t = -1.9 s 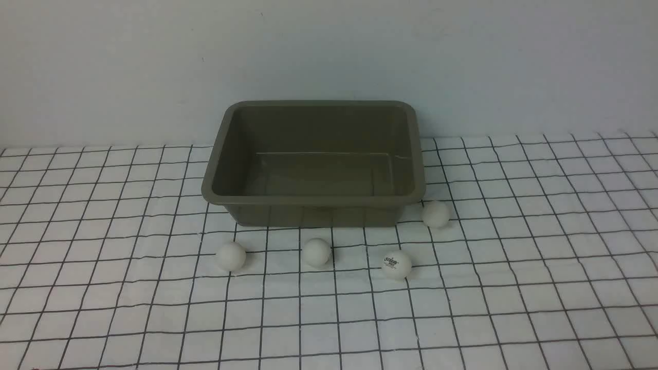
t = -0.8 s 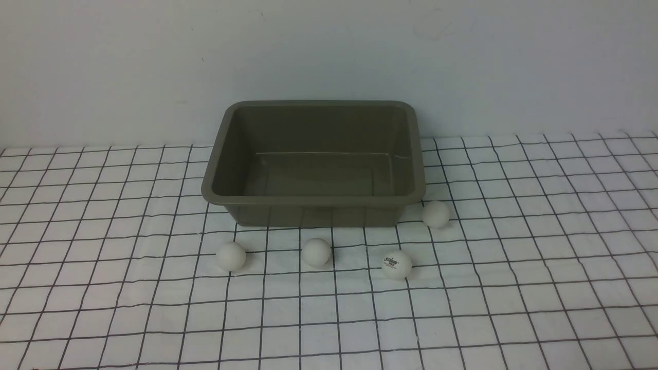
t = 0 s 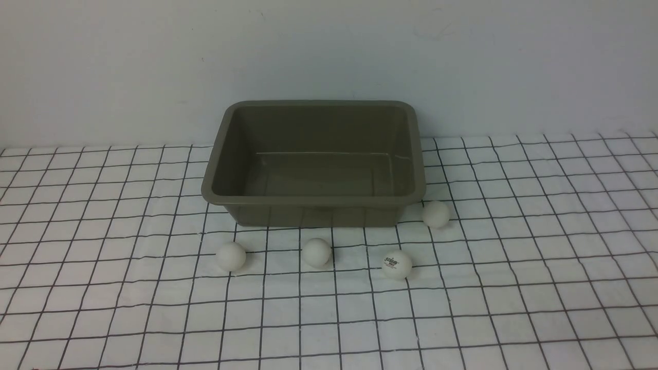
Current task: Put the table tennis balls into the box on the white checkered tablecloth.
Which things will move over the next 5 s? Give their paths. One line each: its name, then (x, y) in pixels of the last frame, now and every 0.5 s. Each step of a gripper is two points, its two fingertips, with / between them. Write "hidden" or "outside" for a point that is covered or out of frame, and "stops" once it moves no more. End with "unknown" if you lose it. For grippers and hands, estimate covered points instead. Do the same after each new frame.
robot's left gripper: outside outside outside outside outside/(35, 369) outside/(25, 323) outside/(38, 320) (6, 266)/(69, 288) (30, 271)/(85, 298) (21, 255)/(78, 281) (24, 259)/(80, 283)
robot's right gripper: outside outside outside outside outside outside outside (627, 335)/(653, 325) (576, 235)/(609, 216) (480, 215)/(501, 200) (441, 201)/(458, 186)

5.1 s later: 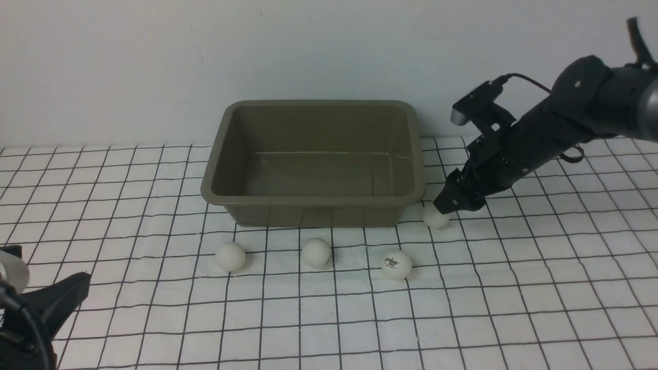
white table tennis ball: (436, 214) (436, 214) hidden (444, 141) (401, 147) (331, 179) (277, 175) (258, 170) (259, 179) (258, 190) (256, 191)
robot's left gripper: (24, 259)/(80, 283) (24, 259)/(80, 284) (24, 260)/(80, 284) (29, 267)/(84, 292) (32, 271)/(86, 296) stops
robot's right gripper: (439, 204)/(457, 188) (437, 218)/(451, 200) (427, 232)/(440, 215) (443, 163)/(458, 148) (382, 162)/(399, 140) (471, 111)/(493, 85) (445, 190)/(466, 167) (401, 264)/(430, 247) (381, 263)/(411, 252) (380, 271)/(400, 263) (430, 225)/(451, 209)

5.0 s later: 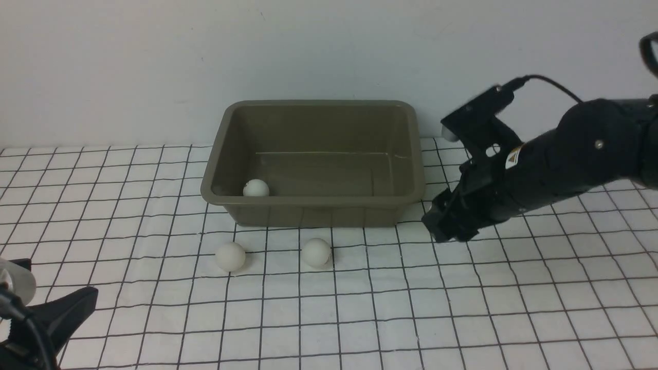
white table tennis ball: hidden (379, 158) (355, 177) (328, 166) (308, 152) (295, 153) (291, 154) (299, 155) (308, 155) stops
white table tennis ball: (230, 257) (230, 257) (230, 257) (230, 257) (230, 257) (230, 257) (230, 257) hidden (277, 185) (268, 149) (288, 186)
robot's left gripper: (33, 273)/(87, 298) (37, 277)/(91, 303) (47, 290)/(98, 319) (50, 274)/(101, 299) (149, 253)/(182, 258) (209, 246)/(236, 256) (222, 251)/(240, 258) (287, 224)/(299, 233) (255, 132)/(273, 141) (265, 143)/(289, 159) (202, 117)/(230, 133)
robot's right gripper: (430, 225)/(451, 209) (364, 168)/(382, 154) (369, 97)/(399, 69) (496, 47)/(535, 13) (558, 34)/outside (558, 33)/outside (558, 33)/outside (559, 34)/outside (560, 37)/outside (560, 37)/outside (557, 43)/(601, 3)

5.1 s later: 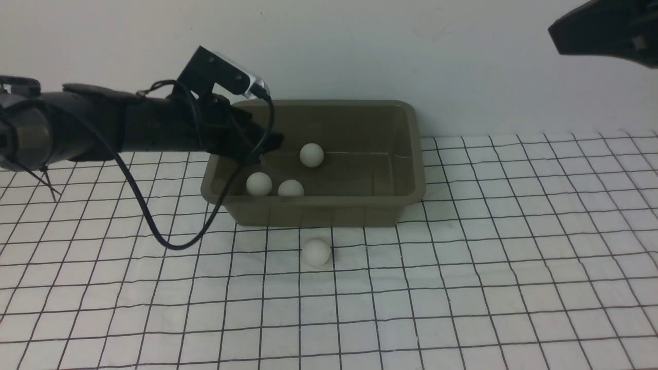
white table tennis ball: (291, 191) (311, 187) (325, 187) (332, 188) hidden hidden (317, 192) (317, 192) (317, 192) (317, 192) (322, 187)
white table tennis ball: (317, 253) (317, 253) (317, 253) (317, 253) hidden hidden (330, 252) (353, 219) (284, 145) (281, 166) (298, 192)
robot's left gripper: (194, 126)/(223, 140) (277, 261)/(300, 276) (283, 254)/(308, 266) (301, 246)/(332, 260) (313, 241)/(341, 258) (316, 256)/(335, 268) (345, 247)/(362, 259) (317, 179)/(336, 193) (251, 129)/(271, 140) (252, 128)/(282, 149) (213, 60)/(255, 79)
robot's right gripper: (557, 43)/(600, 3) (556, 49)/(600, 9) (557, 50)/(600, 11) (551, 50)/(594, 11) stops

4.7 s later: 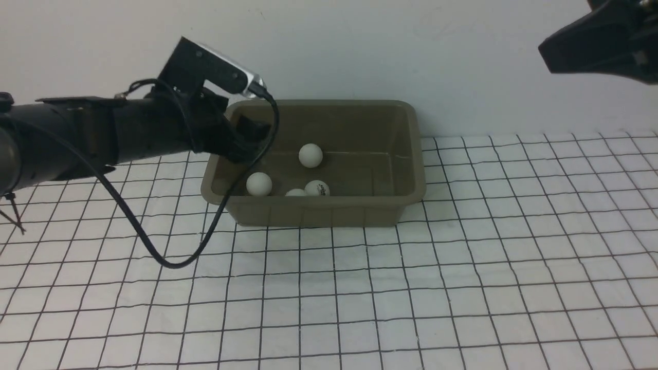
white table tennis ball: (317, 192) (328, 183) (336, 175) stops
white table tennis ball: (296, 200) (299, 184) (302, 172) (305, 181) (313, 189) (322, 191) (327, 191) (326, 190) (322, 190) stops
robot's left gripper: (231, 104)/(266, 126) (210, 72)/(251, 93) (260, 123)/(288, 135) (174, 205)/(202, 219) (134, 159)/(167, 174) (139, 157)/(172, 170) (157, 157)/(188, 169) (160, 156)/(192, 169) (162, 163)/(193, 175) (163, 168)/(194, 181) (168, 168)/(199, 180)
robot's right gripper: (549, 56)/(589, 16) (548, 52)/(589, 11) (548, 52)/(589, 10) (555, 51)/(595, 8) outside (651, 298)/outside (653, 316)/outside (652, 319)/outside outside outside outside

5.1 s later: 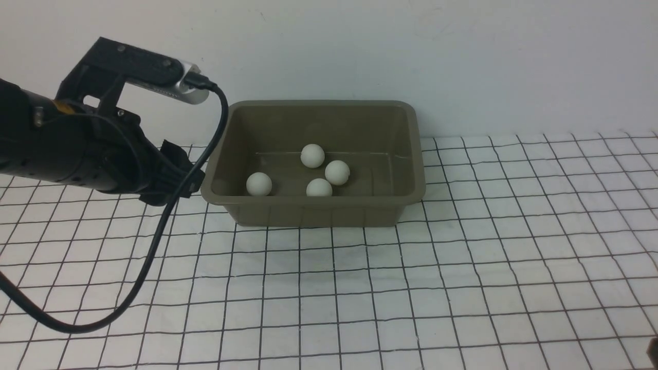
robot's left gripper: (168, 167)/(199, 180) (185, 154)/(216, 161) (176, 153)/(207, 163) (39, 144)/(84, 168) outside outside/(15, 365) outside outside outside outside outside

